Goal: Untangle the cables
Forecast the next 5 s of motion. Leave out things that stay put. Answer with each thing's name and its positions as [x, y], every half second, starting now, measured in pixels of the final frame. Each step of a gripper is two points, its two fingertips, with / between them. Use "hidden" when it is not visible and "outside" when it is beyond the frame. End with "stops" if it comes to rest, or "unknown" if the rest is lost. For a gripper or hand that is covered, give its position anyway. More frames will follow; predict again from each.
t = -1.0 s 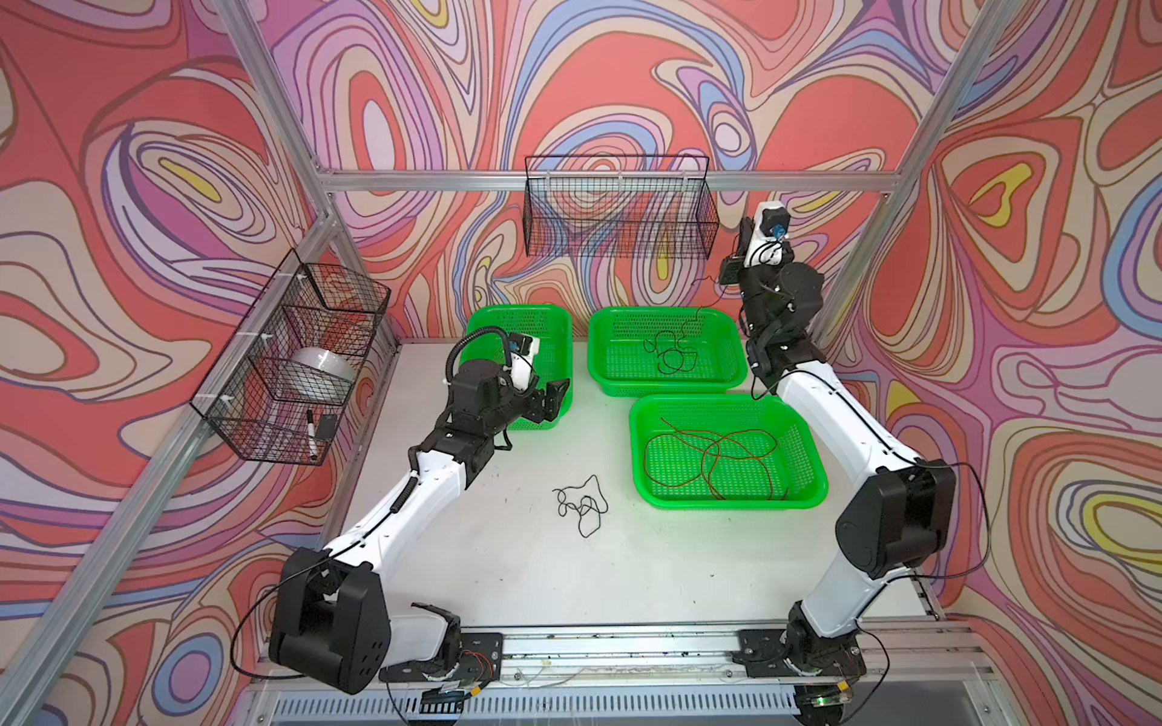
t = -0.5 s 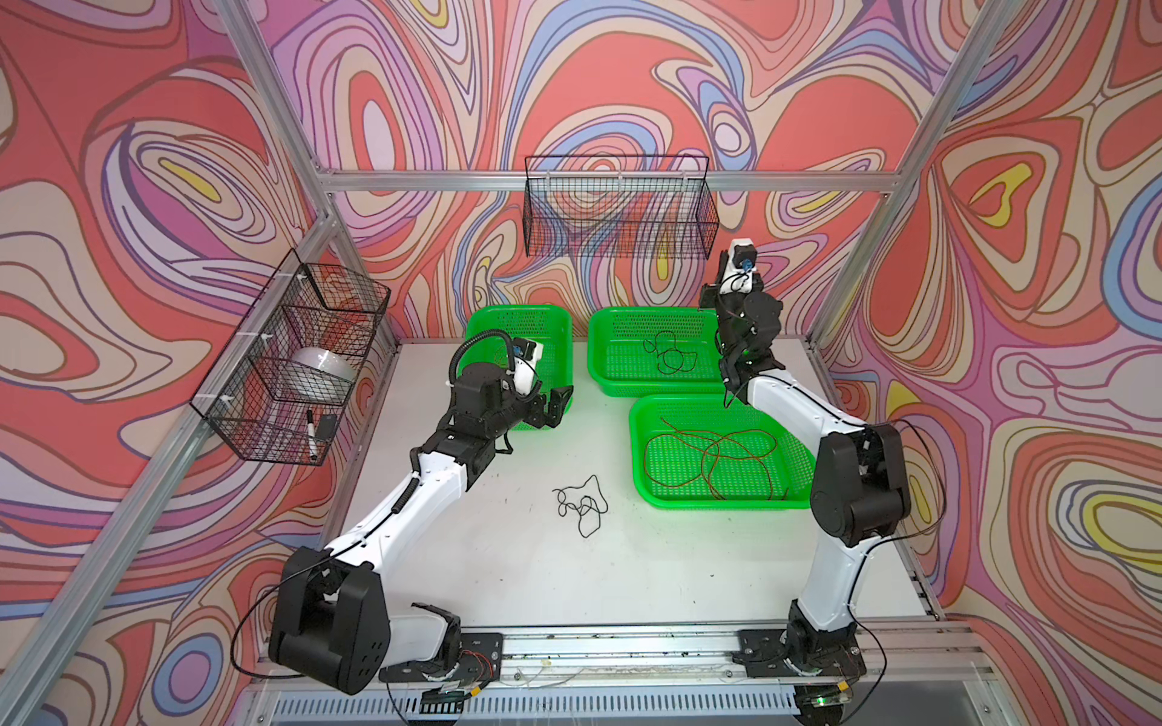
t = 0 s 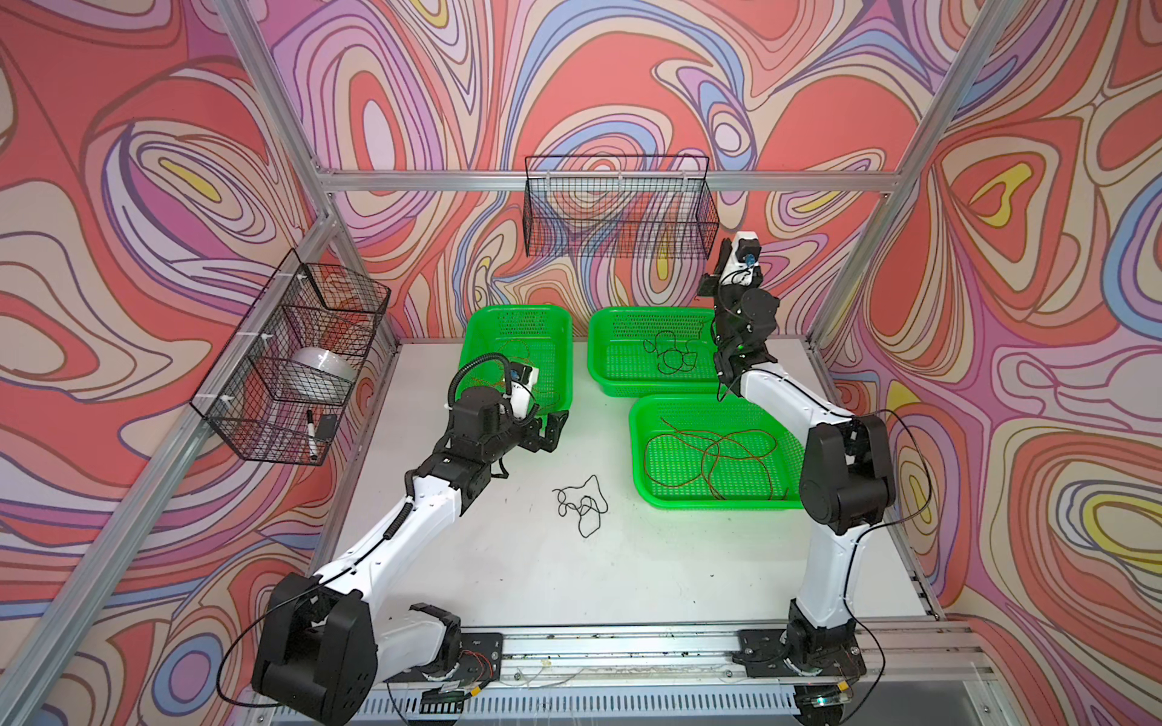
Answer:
tangled black cable: [581, 505] [581, 505] [581, 505] [581, 505] [581, 505] [581, 505] [581, 505] [577, 488] [572, 473] [564, 458] [581, 436]
robot's left gripper: [526, 398]/[567, 413] [527, 434]/[556, 443] [524, 440]/[554, 447] [520, 444]/[551, 451] [504, 448]/[538, 452] [477, 443]/[515, 442] [475, 445]/[513, 444] [484, 445]/[521, 447] [514, 435]/[551, 448] [542, 404]/[568, 416] [584, 383]/[585, 384]
robot's right gripper: [725, 241]/[725, 241] [689, 306]/[705, 305] [680, 322]/[714, 320] [676, 363]/[706, 360] [614, 418]/[626, 400] [572, 488]/[577, 468] [572, 494]/[576, 477] [574, 464]/[574, 464] [561, 415]/[561, 415] [561, 406]/[561, 406] [581, 394]/[585, 389]

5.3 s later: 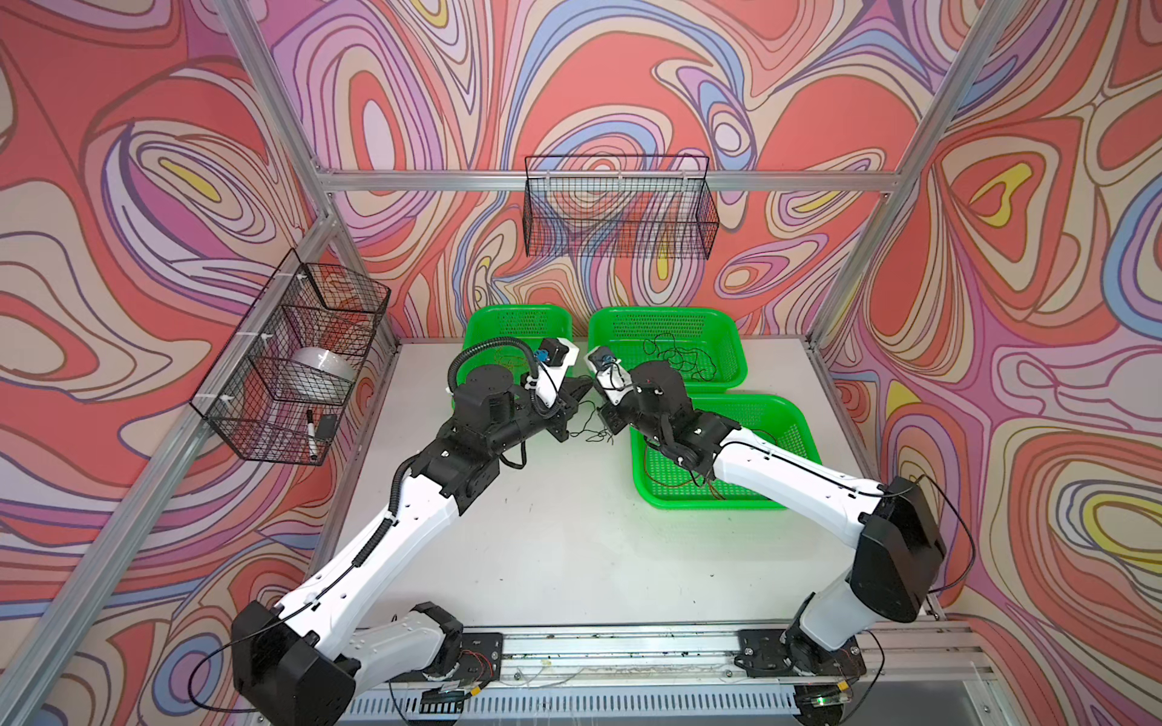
tangled black cable: [590, 425] [589, 396] [603, 369] [625, 348] [641, 352] [642, 364] stops
robot's left gripper: [591, 382]/[592, 382] [590, 358]/[591, 359] [596, 320]/[597, 321] [625, 293]/[626, 294] [651, 277]/[652, 277] [644, 309]/[653, 313] [627, 321]/[654, 330] [619, 300]/[656, 313] [516, 407]/[564, 422] [441, 476]/[488, 475] [452, 446]/[496, 449]
robot's right gripper: [596, 384]/[597, 383] [616, 385]/[616, 385] [653, 393]/[653, 393] [675, 374]/[675, 374] [682, 343]/[682, 343] [681, 351]/[705, 345] [683, 356]/[723, 350] [697, 382]/[739, 384] [722, 413]/[766, 414] stops

